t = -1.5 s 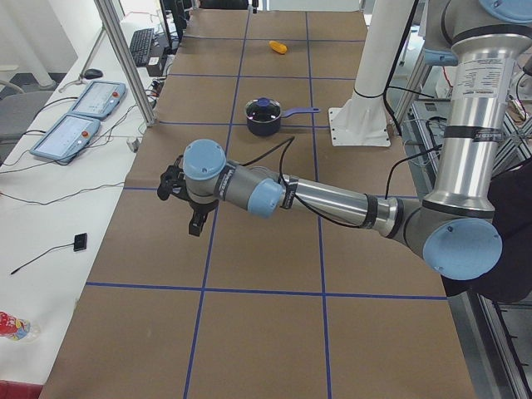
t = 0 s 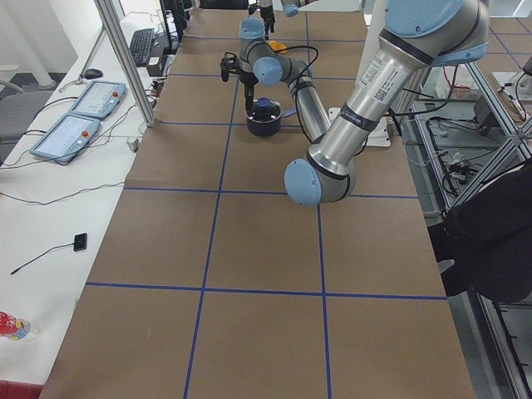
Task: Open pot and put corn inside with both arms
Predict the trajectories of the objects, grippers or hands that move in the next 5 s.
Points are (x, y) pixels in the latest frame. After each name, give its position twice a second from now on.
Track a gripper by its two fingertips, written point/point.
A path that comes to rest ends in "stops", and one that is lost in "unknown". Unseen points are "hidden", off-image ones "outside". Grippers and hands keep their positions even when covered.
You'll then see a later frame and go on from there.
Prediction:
yellow corn cob: (278, 47) (278, 47) (278, 47) (278, 47) (278, 47) (277, 47) (266, 44) (255, 41) (248, 38) stops
robot's left gripper: (248, 110)/(248, 93) (248, 105)/(248, 89) (249, 105)/(248, 89) (248, 105)/(248, 90) (248, 106)/(247, 90) (247, 107)/(247, 91) (248, 105)/(248, 90) (259, 106)/(259, 92) (260, 109)/(261, 96) (260, 111)/(261, 98) (259, 111)/(260, 102)
robot's right gripper: (268, 40)/(273, 33) (269, 46)/(274, 39) (272, 49)/(277, 42) (274, 49)/(278, 43) (275, 49)/(278, 45) (273, 49)/(274, 46) (263, 47)/(265, 45) (250, 43)/(252, 41) (245, 39)/(247, 37) stops

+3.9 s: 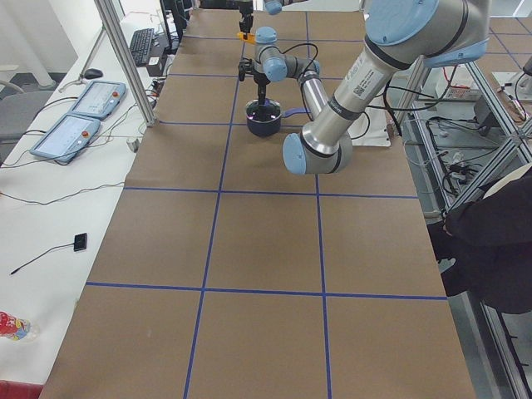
glass lid with blue knob: (263, 107) (263, 107) (263, 107) (263, 108) (260, 115) (248, 145) (236, 175) (234, 197) (236, 215) (239, 227) (240, 231)
yellow corn cob: (248, 38) (247, 37) (247, 36) (245, 36) (243, 40) (250, 55) (258, 70) (266, 83) (274, 94) (276, 100) (270, 100)
robot's left gripper: (260, 108)/(261, 94) (260, 111)/(261, 97) (260, 111)/(260, 101) (260, 108)/(261, 98) (256, 114)/(259, 104) (239, 136)/(245, 126) (227, 174)/(235, 163) (227, 205)/(235, 193) (229, 219)/(238, 206) (230, 227)/(238, 214) (232, 231)/(240, 218)
robot's right gripper: (246, 40)/(248, 38) (243, 38)/(245, 36) (243, 37)/(245, 36) (242, 37)/(245, 36) (238, 42)/(241, 40) (239, 59)/(242, 57) (251, 71)/(255, 69) (265, 89)/(268, 86) (273, 99)/(275, 96) (274, 103)/(277, 100) (268, 105)/(271, 102)

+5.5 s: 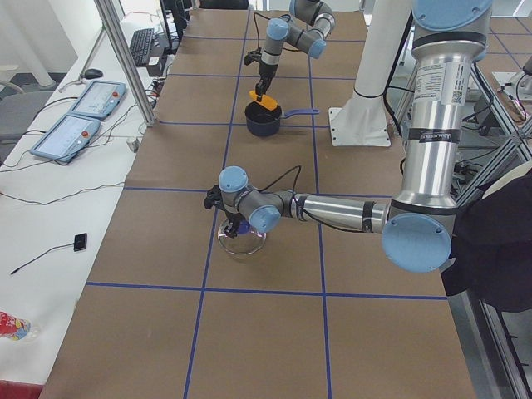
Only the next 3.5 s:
yellow corn cob: (263, 100) (263, 108) (263, 117) stops
robot's left gripper: (234, 235)/(242, 221) (233, 235)/(243, 219) (232, 233)/(243, 214) (226, 233)/(237, 213) (214, 241)/(227, 219) (202, 247)/(218, 224) (198, 249)/(215, 226) (194, 251)/(211, 227)
robot's right gripper: (259, 102)/(262, 98) (257, 103)/(260, 100) (255, 105)/(260, 99) (242, 92)/(248, 83) (233, 59)/(235, 51) (239, 31)/(239, 24) (244, 9)/(244, 3) (247, 3)/outside

